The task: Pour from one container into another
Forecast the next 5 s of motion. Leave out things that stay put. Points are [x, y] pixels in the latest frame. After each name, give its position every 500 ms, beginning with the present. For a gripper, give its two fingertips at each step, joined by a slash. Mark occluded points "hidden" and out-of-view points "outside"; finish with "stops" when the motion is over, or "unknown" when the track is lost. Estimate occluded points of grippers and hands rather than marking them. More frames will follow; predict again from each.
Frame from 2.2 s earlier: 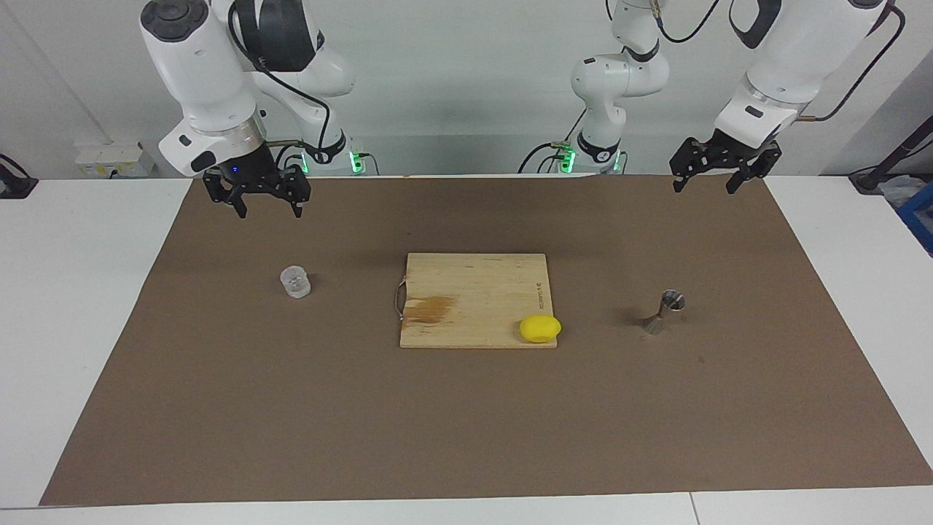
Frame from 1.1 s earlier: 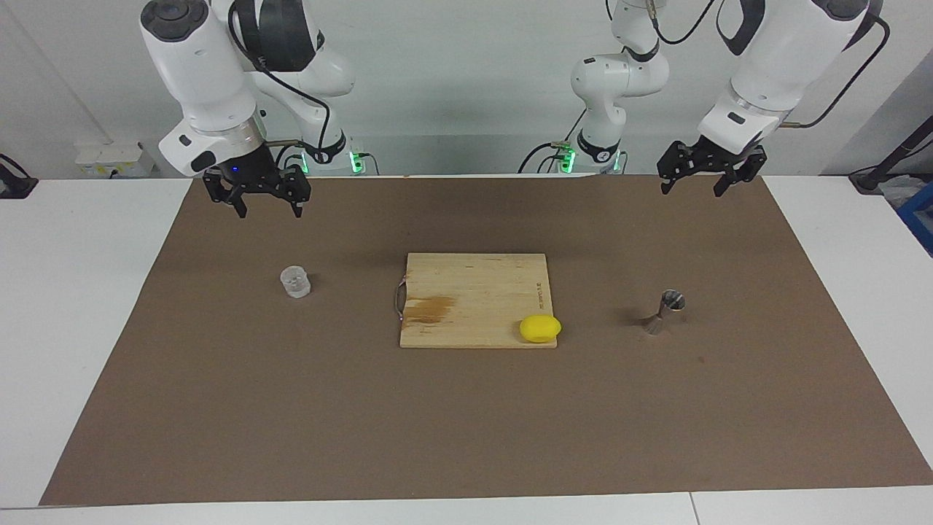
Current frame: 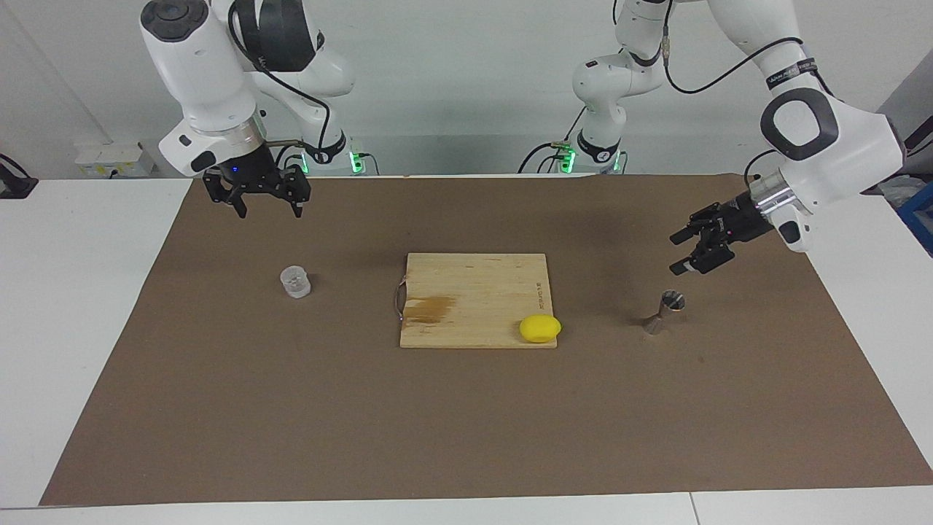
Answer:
metal jigger: [665, 312] [665, 312] [665, 312] [665, 312] [664, 312] [662, 312] [655, 312] [585, 303] [486, 291] [440, 296] [432, 294]
robot's left gripper: [674, 269]/[674, 242] [705, 301]/[678, 269] [701, 315]/[669, 283] [694, 316]/[662, 283] [686, 317]/[657, 287] [678, 314]/[661, 296] [672, 314]/[655, 296] [601, 305]/[587, 283] [492, 291]/[480, 269] [443, 296]/[432, 276] [429, 295]/[420, 275]

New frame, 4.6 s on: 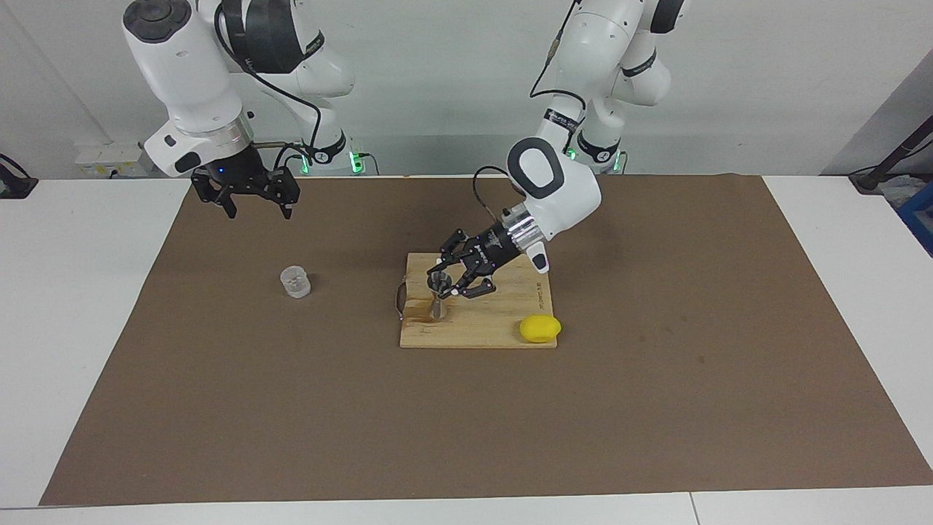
small clear glass: [296, 281] [296, 281] [296, 281] [296, 281] [296, 281] [296, 281] [296, 281] [296, 281] [297, 283] [315, 290] [339, 297]
robot's left gripper: [441, 297]/[430, 277] [429, 295]/[420, 275] [428, 299]/[419, 279] [437, 305]/[419, 269] [443, 293]/[425, 258] [540, 308]/[515, 279] [625, 303]/[610, 279] [641, 285]/[657, 262] [659, 253]/[700, 245] [674, 202]/[722, 202] [680, 195]/[728, 195]
robot's right gripper: [235, 214]/[286, 215] [237, 213]/[286, 218] [239, 211]/[272, 230] [251, 233]/[257, 265] [249, 260]/[244, 296] [266, 274]/[261, 308] [285, 276]/[281, 309] [295, 273]/[292, 305] [300, 280]/[299, 298] [305, 283]/[304, 300] [341, 296]/[338, 315]

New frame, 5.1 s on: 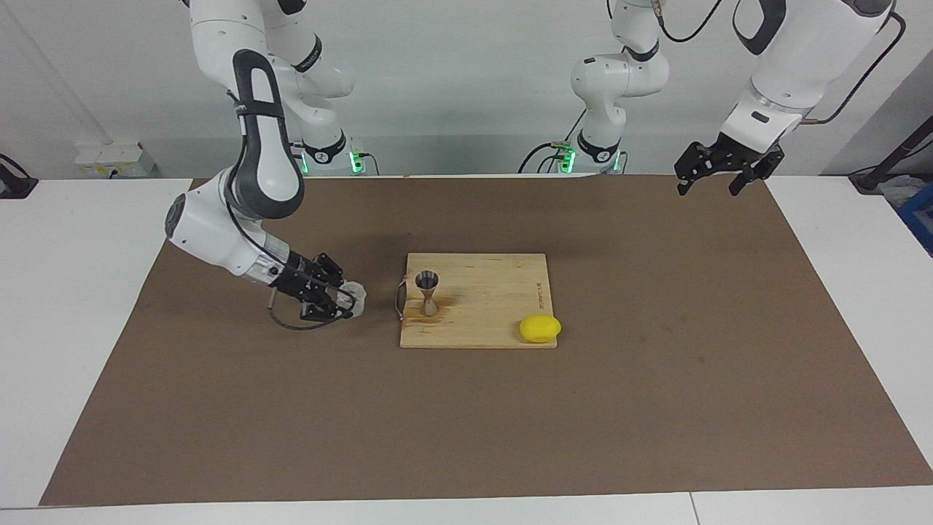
small clear glass: [350, 299] [389, 291] [409, 285] [404, 280] stops
robot's right gripper: [353, 295]/[350, 315] [386, 289]/[384, 309] [400, 284]/[401, 304] [391, 277]/[395, 296] [395, 276]/[400, 294] [395, 276]/[402, 294] [394, 277]/[403, 294] [389, 279]/[400, 296] [394, 277]/[405, 293] stops

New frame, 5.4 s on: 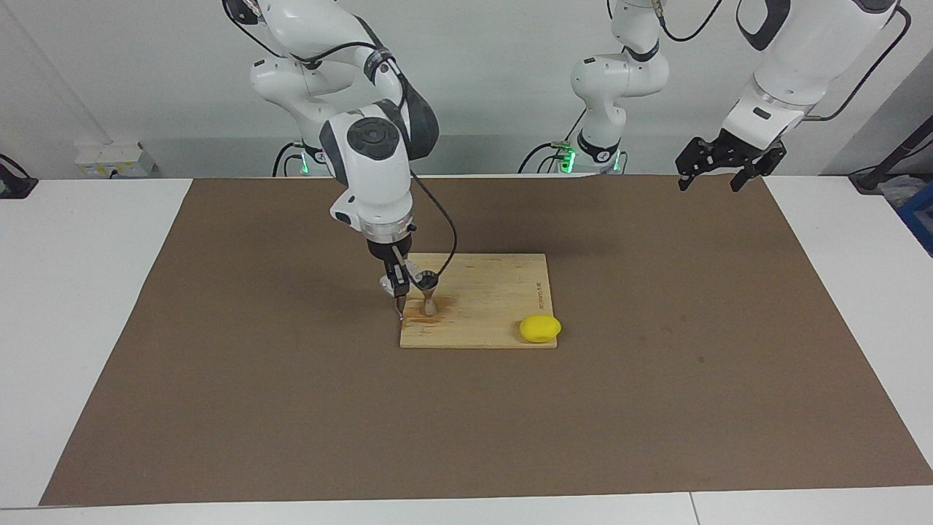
small clear glass: [401, 279] [381, 285] [325, 294] [292, 302] stops
robot's right gripper: [393, 276]/[399, 294] [373, 282]/[374, 303] [324, 292]/[323, 312] [294, 299]/[292, 317] [291, 292]/[287, 322] [269, 280]/[268, 314] [261, 260]/[278, 284] [272, 261]/[311, 270] [255, 245]/[302, 252] [239, 221]/[290, 228] [235, 204]/[289, 205]

